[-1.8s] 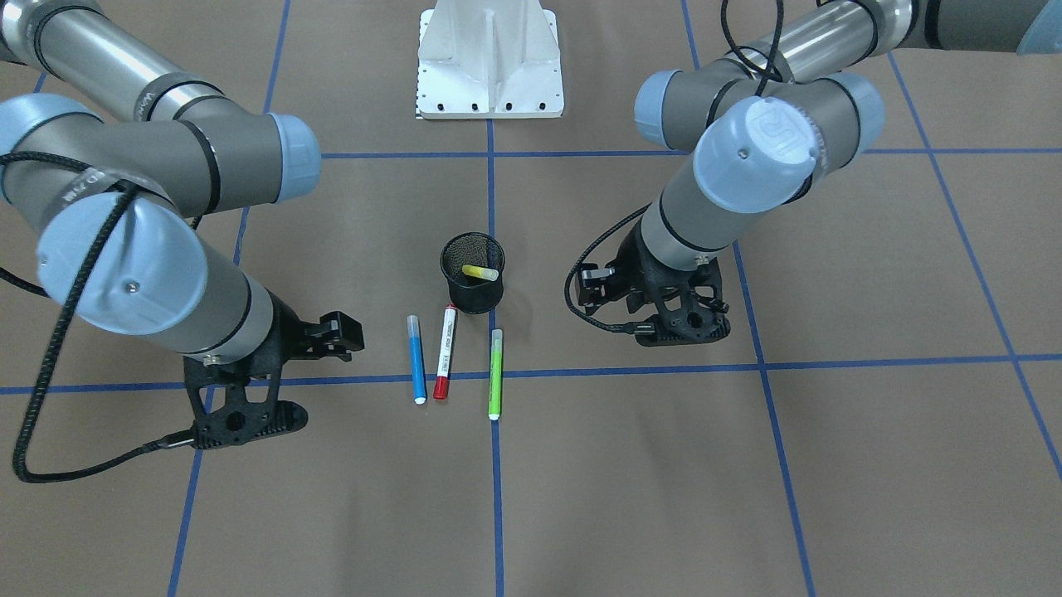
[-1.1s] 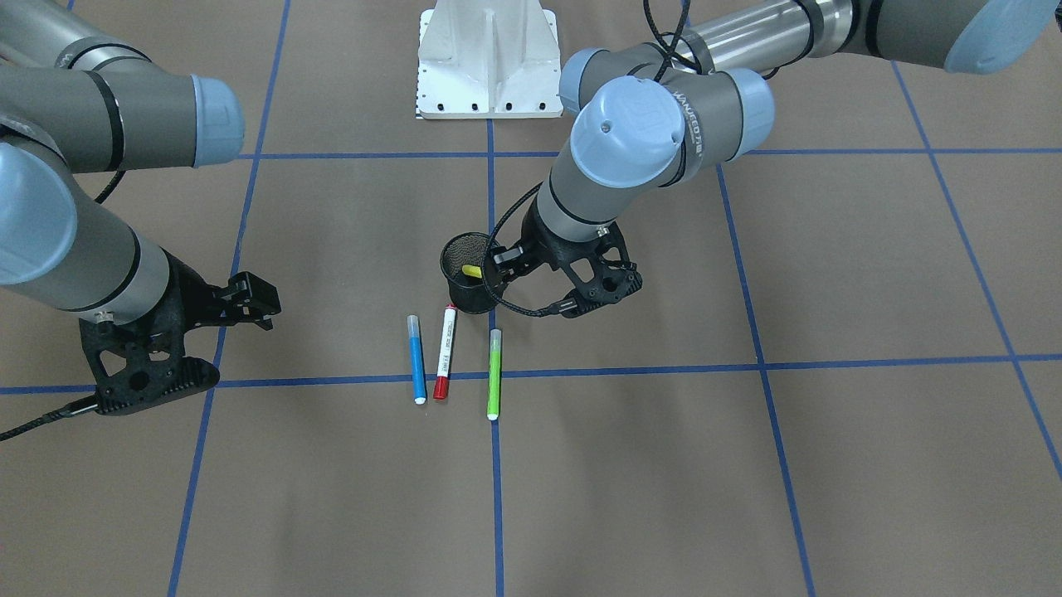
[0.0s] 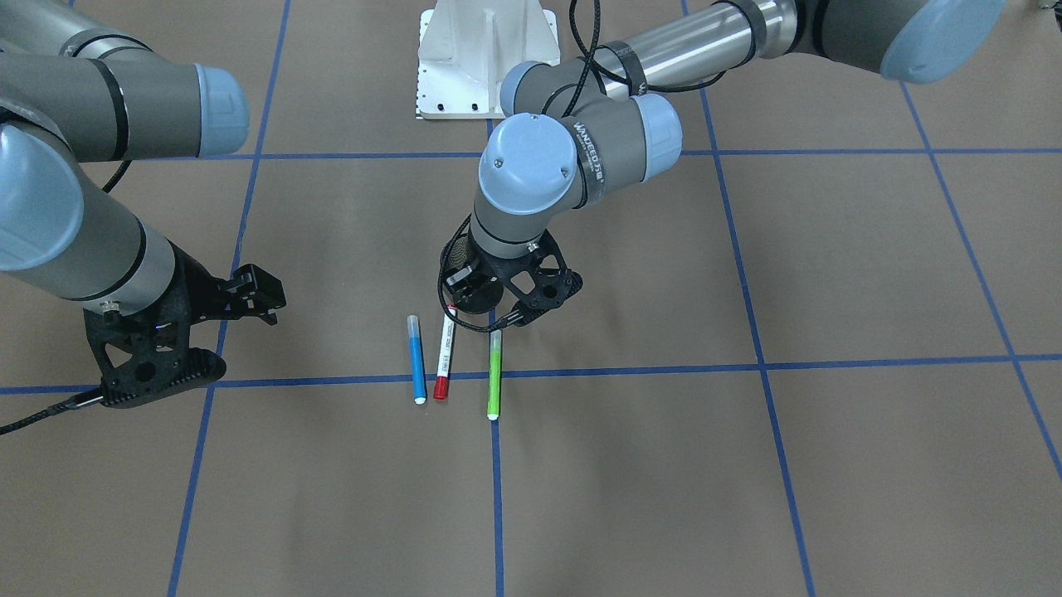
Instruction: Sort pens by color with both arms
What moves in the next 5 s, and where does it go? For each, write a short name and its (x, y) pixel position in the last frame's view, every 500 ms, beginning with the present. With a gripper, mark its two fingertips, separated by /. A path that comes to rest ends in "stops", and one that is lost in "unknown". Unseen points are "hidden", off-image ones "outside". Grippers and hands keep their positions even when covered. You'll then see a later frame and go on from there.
yellow highlighter pen: hidden hidden hidden hidden hidden hidden hidden (542, 323) (565, 410) (565, 418) (560, 409)
robot's left gripper: (506, 271)/(465, 295) (503, 269)/(467, 288) (496, 270)/(469, 284) (490, 273)/(475, 280) (485, 272)/(475, 277) (480, 255)/(470, 260) (516, 261)/(505, 265) (565, 320)/(553, 324) (588, 410)/(576, 413) (580, 433)/(568, 435) (582, 403)/(571, 404)
robot's right gripper: (271, 319)/(190, 345) (286, 315)/(206, 340) (295, 315)/(215, 339) (297, 313)/(217, 338) (299, 313)/(219, 337) stops

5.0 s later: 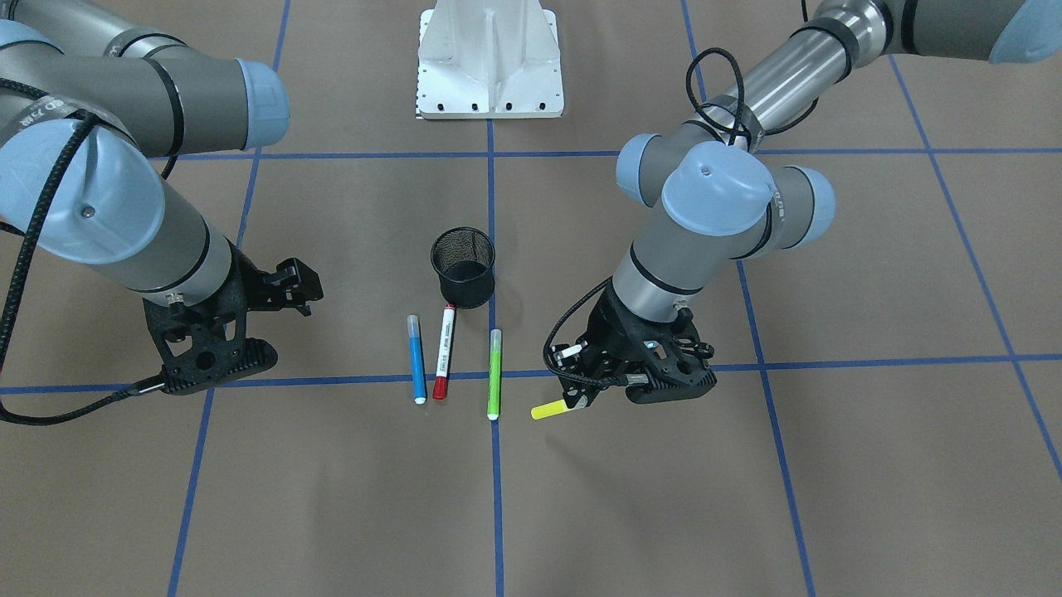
yellow highlighter pen: (559, 408) (552, 409) (546, 411) (544, 408) (544, 403) (558, 414) (572, 426) (584, 436) stops
robot's left gripper: (581, 402)/(569, 403) (570, 402)/(558, 403) (564, 403)/(552, 403) (554, 396)/(542, 395) (555, 393)/(534, 391) (561, 389)/(525, 386) (566, 351)/(528, 347) (629, 282)/(588, 278) (767, 303)/(722, 293) (998, 326)/(946, 308) outside
robot's right gripper: (304, 310)/(226, 335) (304, 310)/(227, 335) (304, 310)/(227, 335) (302, 311)/(225, 335) (301, 313)/(224, 337) (301, 314)/(223, 338) (301, 314)/(224, 338) (286, 320)/(206, 340) (173, 379)/(84, 398) outside outside

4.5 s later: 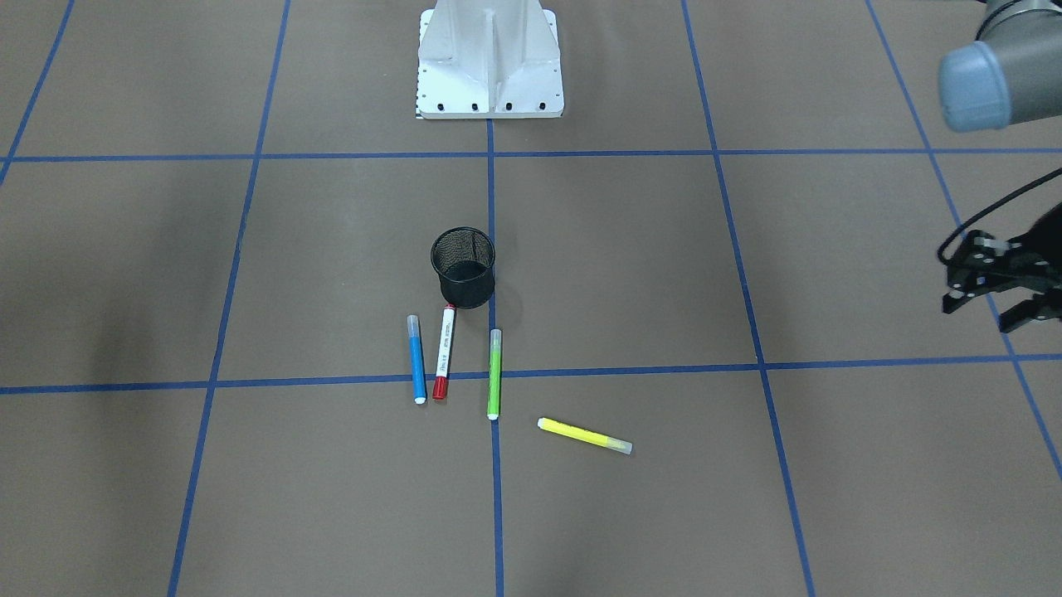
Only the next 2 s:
robot's left gripper: (998, 326)/(946, 308) outside outside outside outside

